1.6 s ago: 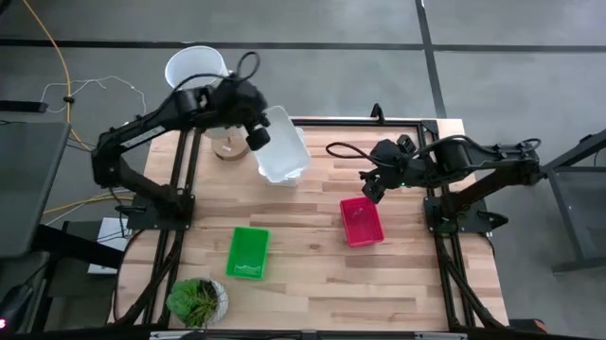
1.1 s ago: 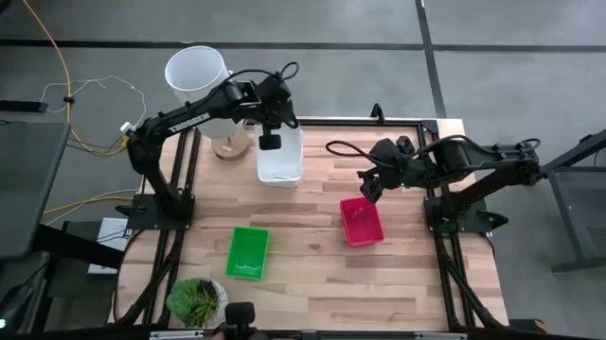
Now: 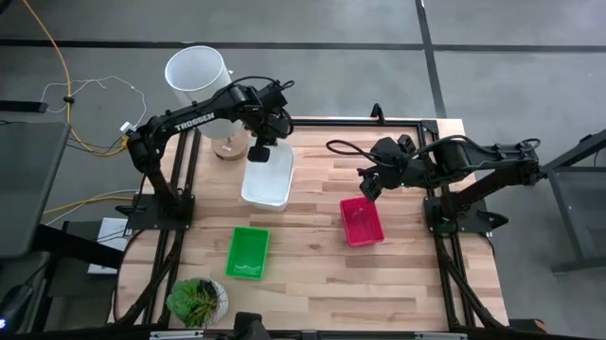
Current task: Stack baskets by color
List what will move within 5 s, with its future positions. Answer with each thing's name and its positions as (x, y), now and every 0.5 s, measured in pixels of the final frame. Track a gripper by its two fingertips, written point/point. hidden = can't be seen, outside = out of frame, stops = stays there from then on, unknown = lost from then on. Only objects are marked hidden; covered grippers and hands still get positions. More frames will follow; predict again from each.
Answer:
robot's left gripper: (276, 146)/(276, 146) (277, 156)/(277, 156) (281, 152)/(280, 156) (285, 140)/(285, 150) (269, 136)/(269, 136) (257, 164)/(257, 164) (257, 189)/(257, 189) (256, 190)/(256, 190) (241, 182)/(241, 182) (232, 190)/(232, 190) (227, 194)/(227, 194)
robot's right gripper: (358, 170)/(370, 157) (358, 168)/(371, 155) (359, 168)/(371, 155) (359, 168)/(372, 154) (368, 175)/(379, 160) (354, 178)/(357, 171) (366, 164)/(366, 164) (373, 168)/(373, 168) (373, 174)/(373, 174) stops

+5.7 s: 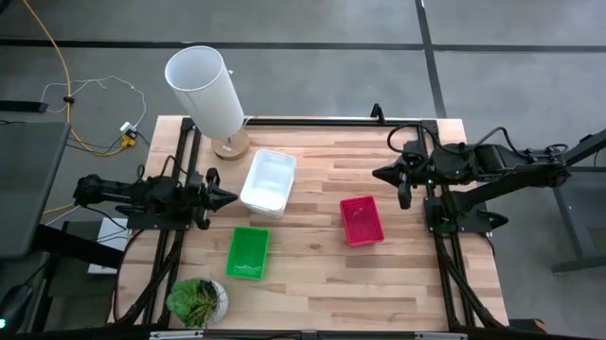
robot's right gripper: (373, 174)/(373, 174) (381, 174)/(381, 174) (400, 176)/(400, 176) (384, 188)/(384, 188) (378, 197)/(378, 197) (380, 197)/(380, 197) stops

